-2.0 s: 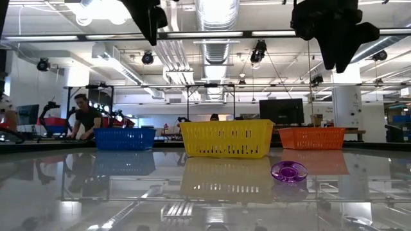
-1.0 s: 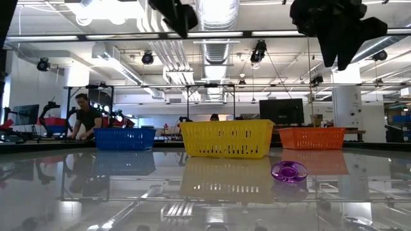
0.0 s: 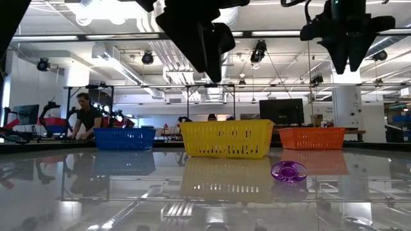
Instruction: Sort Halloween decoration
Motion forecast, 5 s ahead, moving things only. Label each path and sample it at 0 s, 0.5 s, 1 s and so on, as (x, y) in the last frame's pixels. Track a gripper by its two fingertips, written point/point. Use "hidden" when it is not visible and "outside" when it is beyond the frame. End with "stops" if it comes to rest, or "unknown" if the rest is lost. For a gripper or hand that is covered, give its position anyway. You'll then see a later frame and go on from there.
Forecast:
translucent purple spinning top: (289, 171) (289, 171) (289, 171) (289, 171) (291, 171) (293, 171) (290, 166) (262, 136) (235, 107) (207, 84) (176, 81)
robot's left gripper: (216, 79)/(204, 69) (231, 77)/(221, 67) (242, 107)/(229, 99) (275, 123)/(264, 115) (274, 167)/(266, 165) (285, 169)/(284, 168) (282, 172)/(282, 172) (268, 166)/(268, 166) (232, 111)/(232, 111) (202, 82)/(202, 82) (171, 78)/(171, 78)
robot's right gripper: (343, 75)/(354, 73) (341, 68)/(353, 66) (339, 67)/(351, 66) (336, 68)/(347, 67) (336, 68)/(347, 67) (336, 68)/(346, 67) (336, 68)/(346, 67) (336, 68)/(346, 67) (340, 72)/(350, 70) (348, 80)/(358, 77) (348, 79)/(358, 77)

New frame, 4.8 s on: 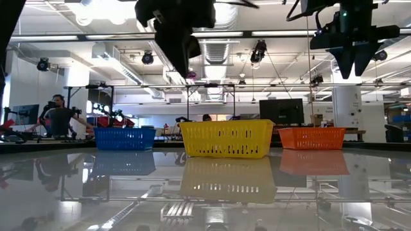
translucent purple spinning top: (189, 75) (155, 89) (146, 106) (139, 111) (133, 119) hidden hidden hidden hidden hidden hidden
robot's left gripper: (186, 75)/(186, 75) (152, 89)/(152, 89) (140, 108)/(140, 108) (137, 111)/(137, 111) (132, 113)/(132, 113) (131, 130)/(131, 130) (128, 133)/(129, 133) (130, 119)/(131, 118) (131, 102)/(132, 101) stops
robot's right gripper: (348, 79)/(358, 77) (346, 79)/(357, 77) (330, 80)/(341, 79) (312, 78)/(322, 79) (293, 73)/(301, 75) (292, 72)/(300, 75) (288, 71)/(296, 73) (254, 84)/(260, 87) (222, 108)/(230, 111) (213, 127)/(220, 129) (215, 144)/(222, 146)

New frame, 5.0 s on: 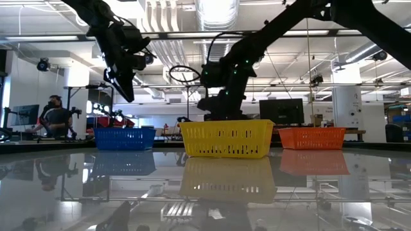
small pale translucent toy: hidden hidden hidden hidden (261, 114) (286, 119) hidden hidden hidden hidden hidden
robot's left gripper: (130, 101)/(132, 100) (131, 101)/(133, 100) (131, 101)/(133, 100) (131, 101)/(133, 100) (131, 101)/(132, 100) (131, 101)/(132, 100) (130, 101)/(132, 100) (129, 102)/(130, 101) (136, 98)/(138, 96) (153, 86)/(153, 82) (151, 77)/(148, 72)
robot's right gripper: (215, 144)/(222, 146) (218, 155)/(224, 156) (223, 152)/(223, 152) (237, 137)/(238, 137) (255, 117)/(255, 117) (288, 117)/(288, 117) (310, 128)/(311, 128) (307, 126)/(312, 125) (309, 101)/(315, 101) (308, 80)/(314, 82) (312, 75)/(319, 77)

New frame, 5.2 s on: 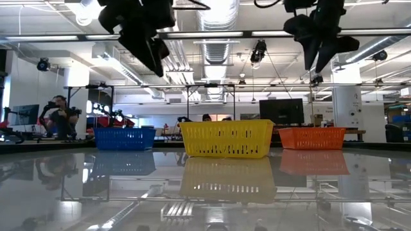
robot's left gripper: (159, 76)/(152, 70) (176, 71)/(169, 66) (160, 77)/(151, 72) (159, 77)/(150, 72) (156, 79)/(147, 73) (153, 79)/(145, 74) (152, 80)/(144, 74) (152, 80)/(144, 74) (152, 80)/(144, 74) (144, 78)/(136, 73) (121, 73)/(113, 68)
robot's right gripper: (309, 71)/(317, 74) (300, 54)/(309, 59) (341, 37)/(355, 42) outside outside outside outside outside outside outside (398, 106)/(398, 106)

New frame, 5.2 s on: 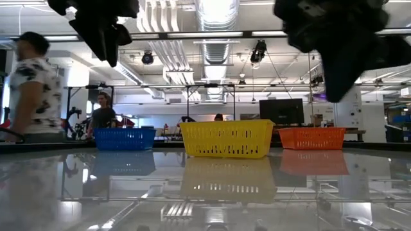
translucent purple spinning top: (325, 97) (262, 87) (217, 85) (186, 93) (165, 98) (153, 105) (146, 111) (143, 110) hidden hidden hidden
robot's left gripper: (114, 67)/(105, 62) (99, 72)/(90, 67) (100, 76)/(93, 73) (102, 78)/(96, 77) (91, 76)/(89, 76) (89, 75)/(90, 75) (89, 75)/(91, 75) (90, 77)/(92, 76) (91, 80)/(93, 79) (89, 76)/(91, 75) (86, 75)/(85, 75)
robot's right gripper: (341, 103)/(341, 103) (262, 89)/(262, 89) (221, 89)/(221, 89) (187, 95)/(187, 95) (164, 99)/(164, 99) (152, 107)/(152, 108) (145, 114)/(145, 114) (142, 112)/(142, 112) (139, 110)/(142, 112) (155, 97)/(158, 101) (179, 90)/(183, 94)

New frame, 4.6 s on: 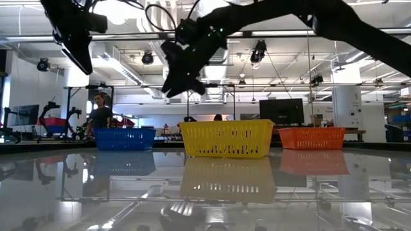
robot's left gripper: (89, 75)/(91, 73) (87, 75)/(86, 75) (69, 61)/(64, 52) (31, 80)/(13, 68) (4, 87)/outside outside outside outside outside outside outside
robot's right gripper: (161, 93)/(165, 97) (179, 90)/(183, 94) (185, 55)/(190, 60) (206, 24)/(212, 30) (222, 16)/(228, 22) (230, 11)/(236, 18) (232, 6)/(237, 13) stops

